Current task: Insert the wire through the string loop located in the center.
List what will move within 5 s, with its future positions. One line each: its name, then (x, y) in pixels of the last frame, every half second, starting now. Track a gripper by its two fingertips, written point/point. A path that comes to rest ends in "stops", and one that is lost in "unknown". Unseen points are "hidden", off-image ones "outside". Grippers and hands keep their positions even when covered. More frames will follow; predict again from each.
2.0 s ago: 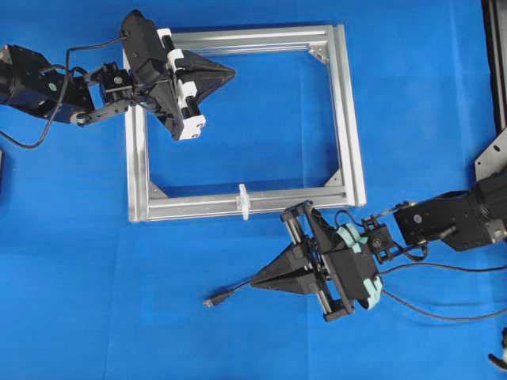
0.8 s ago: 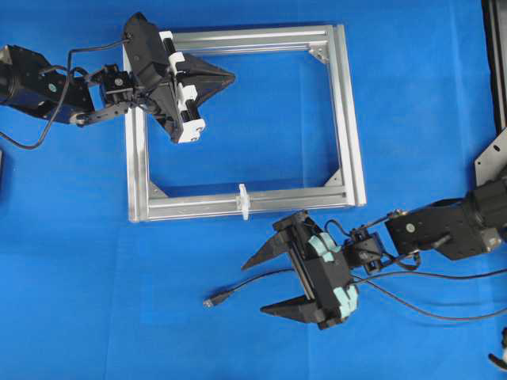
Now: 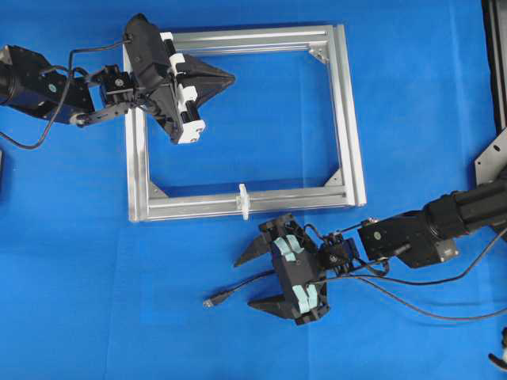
black wire with USB plug: (358, 287) (358, 286) (356, 283) (357, 279) (357, 279) (357, 278) (368, 272) (391, 258) (391, 240) (388, 218) (386, 212)
robot's right gripper: (249, 308)/(237, 267) (243, 289)/(241, 280) (242, 284)/(241, 282) (246, 279)/(245, 278) (247, 278)/(247, 277) (247, 278)/(247, 277) (254, 276)/(254, 275) (304, 260)/(304, 259) (307, 245)/(307, 244) (297, 194)/(297, 193) (294, 192)/(294, 190)

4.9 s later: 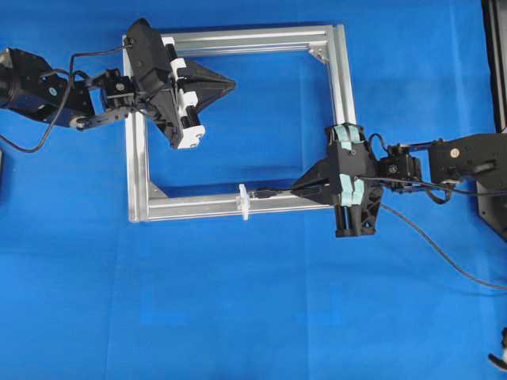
black wire with USB plug: (386, 212) (386, 212) (386, 212) (386, 212) (385, 213) (374, 218) (360, 226) stops
robot's left gripper: (229, 89)/(230, 92) (229, 88)/(230, 92) (229, 88)/(230, 92) (229, 89)/(230, 92) (229, 89)/(230, 92) (229, 88)/(230, 92) (229, 89)/(230, 92) (230, 96)/(231, 99) (226, 168)/(226, 172) (224, 189)/(224, 193) (223, 189)/(223, 193)
robot's right gripper: (294, 192)/(294, 190) (294, 192)/(294, 190) (294, 192)/(294, 190) (294, 192)/(294, 190) (292, 191)/(292, 190) (271, 192)/(271, 191) (246, 198)/(246, 197) stops

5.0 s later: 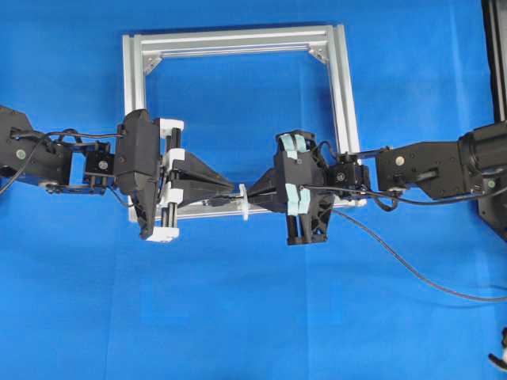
black wire with USB plug: (360, 226) (360, 226) (360, 226) (360, 226) (360, 226) (360, 226) (360, 226) (360, 226) (360, 227) (359, 227) (349, 231)
robot's left gripper: (223, 189)/(223, 193) (225, 161)/(222, 218) (221, 164)/(219, 219) (216, 180)/(214, 230) (219, 179)/(218, 230) (220, 179)/(218, 230) (222, 179)/(220, 230) (222, 200)/(222, 208) stops
robot's right gripper: (246, 199)/(246, 197) (246, 199)/(246, 198) (246, 199)/(246, 198) (246, 199)/(246, 198) (247, 199)/(247, 198) (247, 199)/(247, 198) (247, 199)/(247, 198) (247, 199)/(247, 198) (247, 199)/(247, 198) (249, 216)/(249, 183) (249, 226)/(248, 173)

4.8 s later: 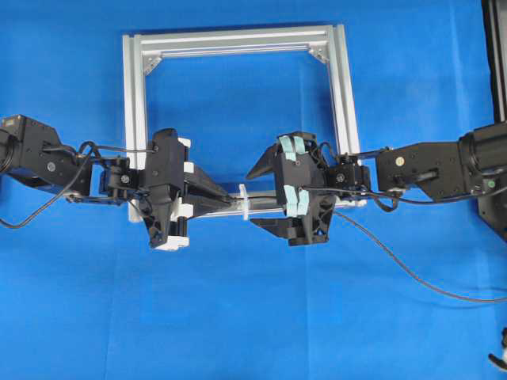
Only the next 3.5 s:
black wire with USB plug: (359, 228) (335, 237) (310, 246) (306, 249) stops
robot's left gripper: (222, 200)/(222, 208) (196, 197)/(196, 204) (135, 193)/(134, 200) (113, 202)/(112, 209) (115, 201)/(114, 209) (118, 177)/(112, 227) stops
robot's right gripper: (249, 226)/(249, 174) (250, 226)/(249, 174) (249, 226)/(249, 174) (249, 226)/(249, 174) (250, 228)/(249, 175) (251, 228)/(250, 175) (252, 227)/(251, 175) (258, 223)/(257, 168)

